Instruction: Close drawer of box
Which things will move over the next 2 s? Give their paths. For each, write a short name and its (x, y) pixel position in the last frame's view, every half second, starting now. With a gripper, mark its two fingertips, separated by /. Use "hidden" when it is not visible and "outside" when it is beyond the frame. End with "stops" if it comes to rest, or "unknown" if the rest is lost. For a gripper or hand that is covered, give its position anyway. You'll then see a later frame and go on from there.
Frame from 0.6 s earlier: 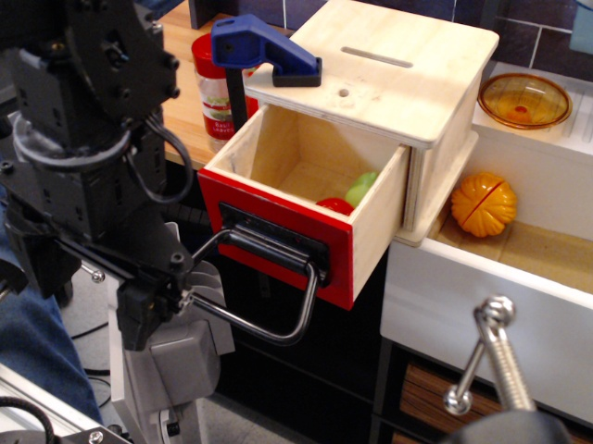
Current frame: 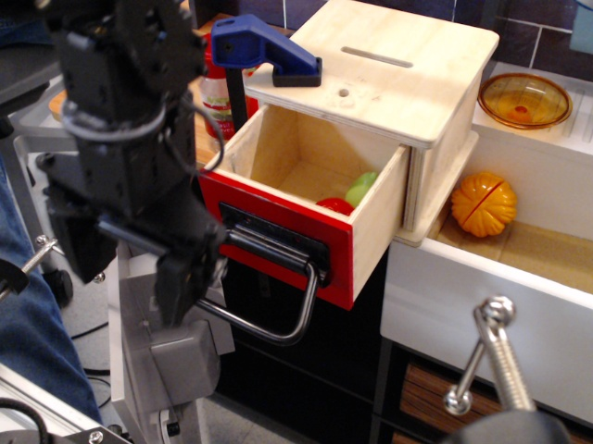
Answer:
wooden drawer with red front: (307, 199) (307, 199) (307, 199) (327, 183) (359, 144)
red toy fruit: (335, 210) (335, 210) (335, 210) (347, 202) hidden
black robot gripper: (88, 279)/(171, 324) (144, 227)/(226, 259) (179, 231)/(258, 262) (212, 209)/(287, 240) (257, 151)/(329, 178)

